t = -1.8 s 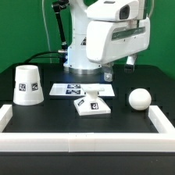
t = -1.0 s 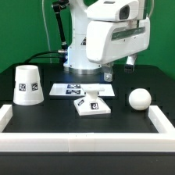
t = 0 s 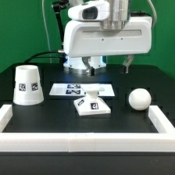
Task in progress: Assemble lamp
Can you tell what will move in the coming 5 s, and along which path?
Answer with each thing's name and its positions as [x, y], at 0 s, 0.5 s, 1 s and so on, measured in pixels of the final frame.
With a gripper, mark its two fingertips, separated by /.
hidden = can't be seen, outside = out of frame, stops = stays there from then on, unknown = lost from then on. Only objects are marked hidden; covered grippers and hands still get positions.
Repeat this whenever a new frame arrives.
white lamp base: [92, 101] [92, 101] [92, 101] [92, 101] [92, 101] [93, 101] [93, 101] [102, 107] [115, 115] [129, 121] [141, 126]
gripper: [93, 75]/[121, 72] [82, 78]/[108, 76] [81, 79]/[106, 77] [78, 81]/[104, 80] [81, 88]/[106, 86] [80, 92]/[105, 89] [83, 91]/[102, 89] [88, 94]/[107, 92] [103, 103]/[125, 102] [124, 111]/[148, 110] [131, 114]/[156, 113]

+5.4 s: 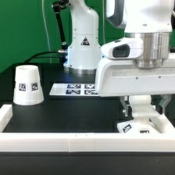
gripper: [131, 115]/[156, 113] [126, 111]/[158, 109] [119, 88]/[149, 87] [119, 87]/[146, 86] [123, 86]/[151, 88] [128, 86]/[155, 88] [131, 89]/[158, 89] [127, 90]/[154, 90] [124, 89]/[151, 90] [126, 87]/[153, 88] [126, 90]/[153, 89]

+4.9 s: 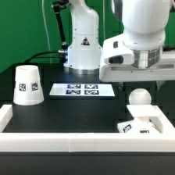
white light bulb: [140, 99] [140, 99] [140, 99] [140, 99] [140, 99] [138, 99] [140, 98] [136, 85] [132, 73] [126, 72] [118, 72]
gripper: [126, 90]/[153, 89] [125, 90]/[152, 89] [125, 91]/[151, 91] [126, 93]/[153, 93] [127, 97]/[153, 98] [127, 101]/[152, 102] [129, 101]/[150, 102] [125, 91]/[146, 89] [120, 78]/[143, 75] [114, 80]/[138, 76] [105, 77]/[130, 74]

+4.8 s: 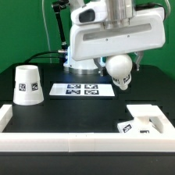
white light bulb: [120, 70] [116, 74] [111, 73] [104, 74] [122, 65] [122, 67] [133, 68] [132, 71] [140, 74] [141, 76] [141, 81]
gripper: [107, 75]/[132, 71] [103, 78]/[127, 74] [98, 76]/[122, 73] [92, 74]/[116, 73] [109, 66]/[134, 65] [109, 67]/[134, 66] [121, 67]/[145, 66] [119, 68]/[144, 70] [128, 71]/[152, 72] [130, 73]/[153, 74] [132, 78]/[155, 78]

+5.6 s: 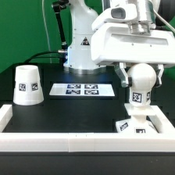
white lamp base: [138, 124] [139, 124] [139, 124] [139, 124] [139, 124] [139, 124] [139, 124] [139, 124] [141, 123] stops
gripper: [130, 85]/[153, 86] [129, 85]/[156, 85] [130, 74]/[158, 75] [128, 69]/[157, 70] [131, 75]/[159, 71] [129, 80]/[157, 75] [130, 81]/[152, 77] [129, 81]/[153, 77] [129, 80]/[157, 78] [131, 79]/[158, 79] [135, 78]/[155, 80]

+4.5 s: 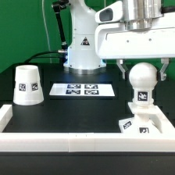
gripper: [131, 79]/[158, 79] [135, 78]/[155, 80] [139, 77]/[149, 82] [139, 77]/[153, 83] [135, 79]/[163, 81] [131, 81]/[163, 79] [130, 82]/[162, 78] [131, 82]/[158, 76] [133, 84]/[154, 77] [137, 85]/[152, 79] [134, 84]/[154, 80]

